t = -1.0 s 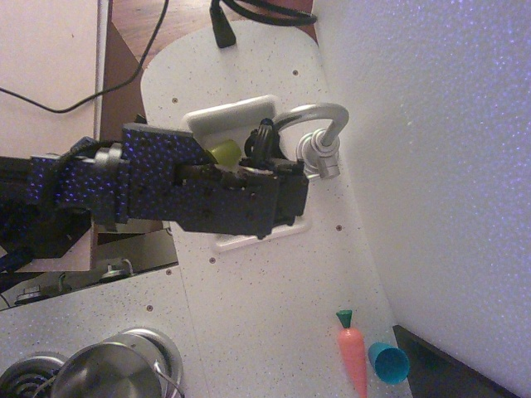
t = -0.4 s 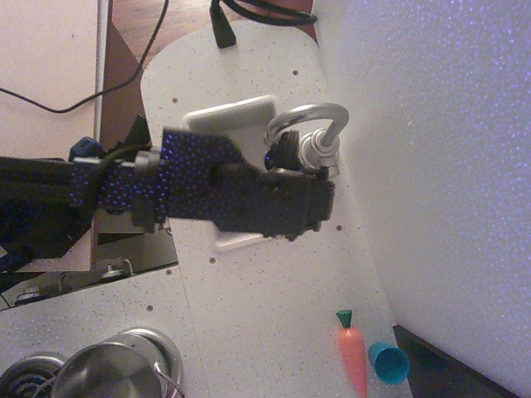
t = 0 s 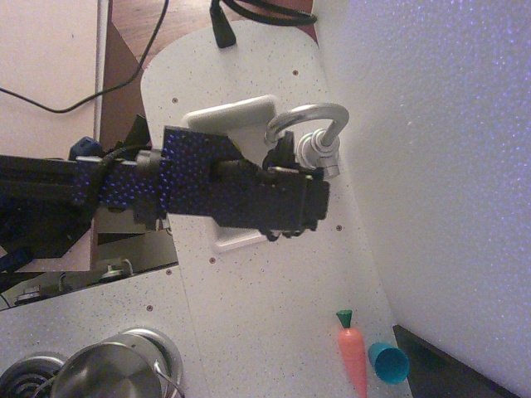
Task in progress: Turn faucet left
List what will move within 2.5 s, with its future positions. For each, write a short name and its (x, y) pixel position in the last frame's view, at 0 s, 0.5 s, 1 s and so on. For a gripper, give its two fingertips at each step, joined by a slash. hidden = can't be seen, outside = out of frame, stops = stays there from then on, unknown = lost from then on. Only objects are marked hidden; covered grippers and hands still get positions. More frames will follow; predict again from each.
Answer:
silver faucet: (316, 138) (320, 129) (321, 121) stops
black robot gripper: (270, 166)/(266, 221) (290, 167)/(295, 180) (298, 170)/(302, 176) (266, 155)/(271, 161) (252, 150)/(254, 157) (248, 148)/(249, 157)

